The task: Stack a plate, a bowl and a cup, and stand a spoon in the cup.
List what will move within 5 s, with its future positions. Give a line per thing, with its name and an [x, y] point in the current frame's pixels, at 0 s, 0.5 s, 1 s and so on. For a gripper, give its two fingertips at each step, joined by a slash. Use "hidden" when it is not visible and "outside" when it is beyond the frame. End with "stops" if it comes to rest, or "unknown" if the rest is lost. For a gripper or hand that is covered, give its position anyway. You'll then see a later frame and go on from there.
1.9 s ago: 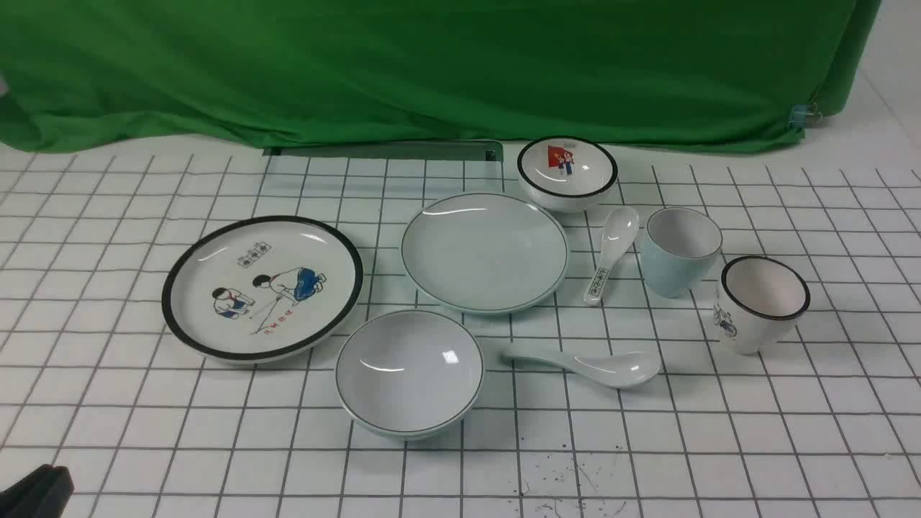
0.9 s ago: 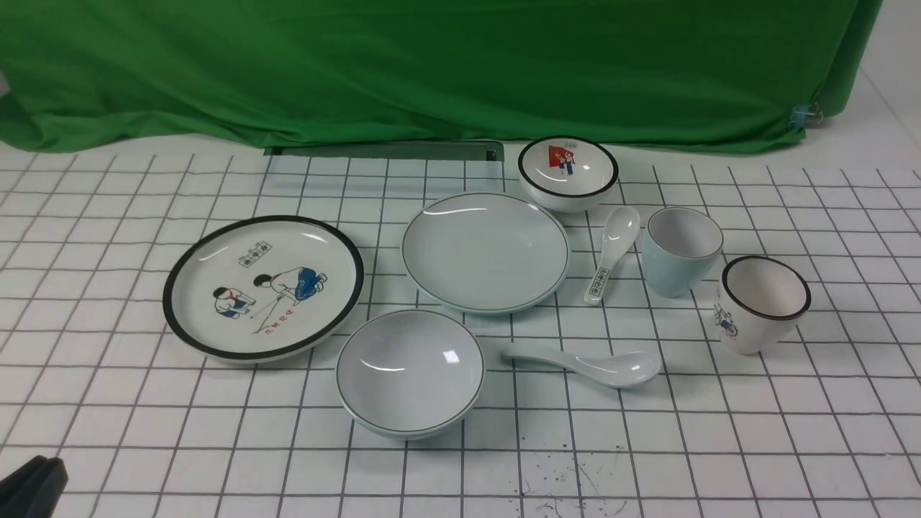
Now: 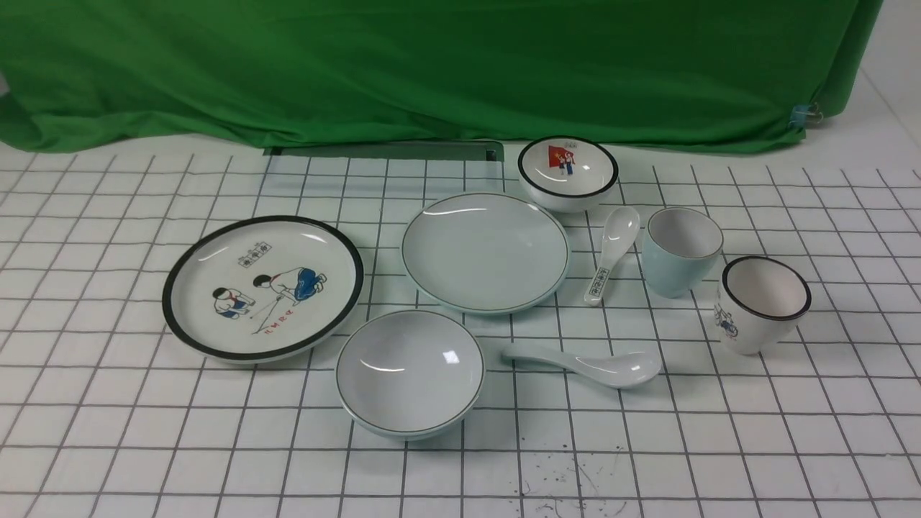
pale blue bowl: [410, 374] [410, 374] [410, 374] [410, 374] [444, 318] [479, 262] [492, 225] [482, 222] [476, 221] stops
pale blue cup: [681, 252] [681, 252] [681, 252] [681, 252] [681, 252] [681, 252] [681, 252] [681, 252] [644, 238] [552, 203] [482, 182]
robot's left gripper: outside outside [240, 332]/[243, 332] [333, 356]/[386, 368] [389, 324]/[392, 324] [453, 222]/[456, 223] [441, 201]/[448, 203] [388, 105]/[437, 121] [237, 152]/[239, 153] [147, 311]/[147, 311] [183, 289]/[183, 289]
robot's right gripper: outside outside [901, 462]/[903, 461] [812, 454]/[813, 453] [803, 440]/[804, 439] [801, 439]/[803, 438] [795, 416]/[800, 413] [741, 220]/[765, 211] [696, 240]/[724, 230] [682, 164]/[689, 161] [501, 160]/[507, 156]

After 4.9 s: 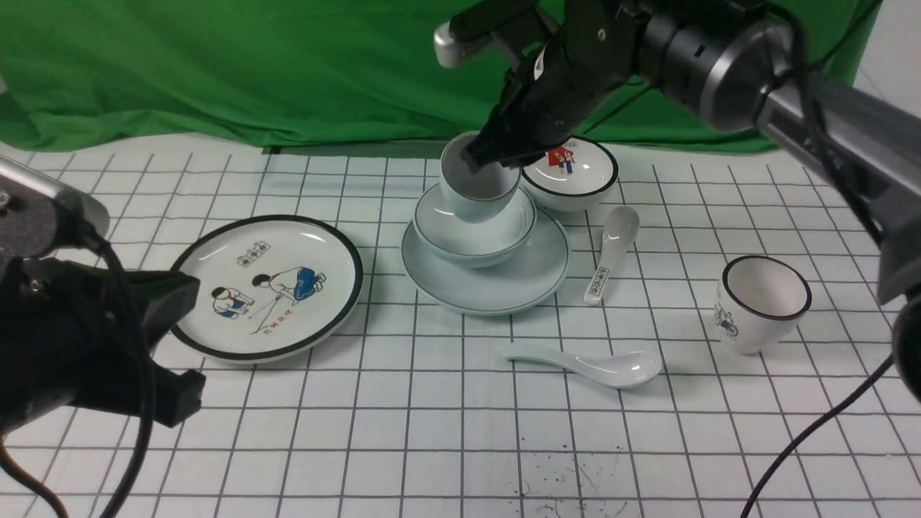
pale blue cup: [479, 176] [493, 205] [491, 215] stops
plain pale blue spoon: [586, 366] [586, 366] [586, 366] [586, 366] [586, 366] [586, 366] [535, 229] [471, 123] [456, 176] [459, 186] [459, 186]
robot's left gripper: [182, 289]/[182, 289] [182, 293]/[183, 293] [182, 293]/[183, 293] [183, 293]/[183, 294] [183, 297]/[183, 297] [183, 298]/[184, 298] [183, 297]/[184, 298] [189, 286]/[189, 286] [188, 287]/[189, 287] [27, 253]/[28, 254] [41, 354]/[42, 354]
robot's right gripper: [504, 151]/[510, 147] [518, 196]/[524, 191] [508, 190]/[514, 186] [500, 189]/[531, 171] [582, 218]/[610, 181] [559, 370]/[579, 327] [542, 323]/[549, 309] [431, 96]/[446, 86] [427, 173]/[449, 158] outside outside

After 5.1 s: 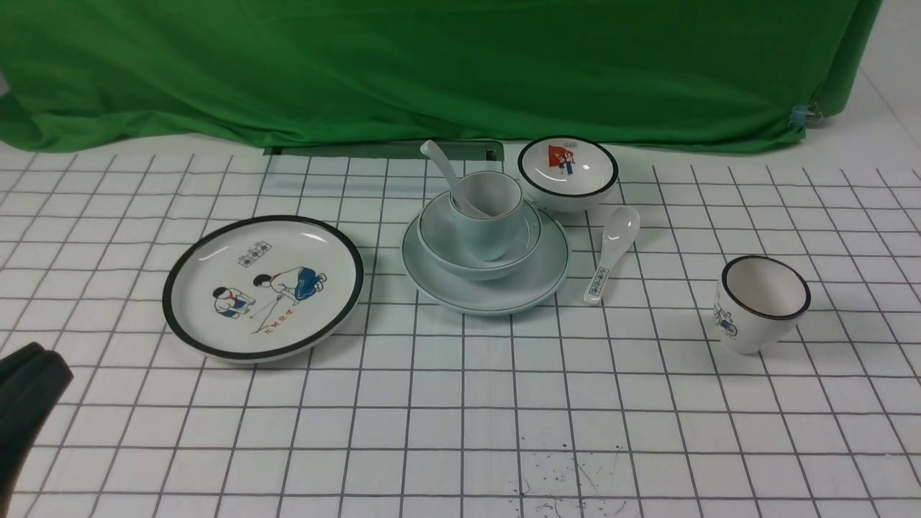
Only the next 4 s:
robot's left gripper: [48, 363]/[49, 363] [53, 370]/[54, 370] [54, 370]/[55, 371] [55, 372]/[57, 373] [55, 372]/[57, 373] [31, 417]/[32, 417] [60, 478]/[61, 479] stops
robot's right gripper: outside [860, 481]/[863, 478] [869, 499]/[873, 495] outside outside outside outside stops

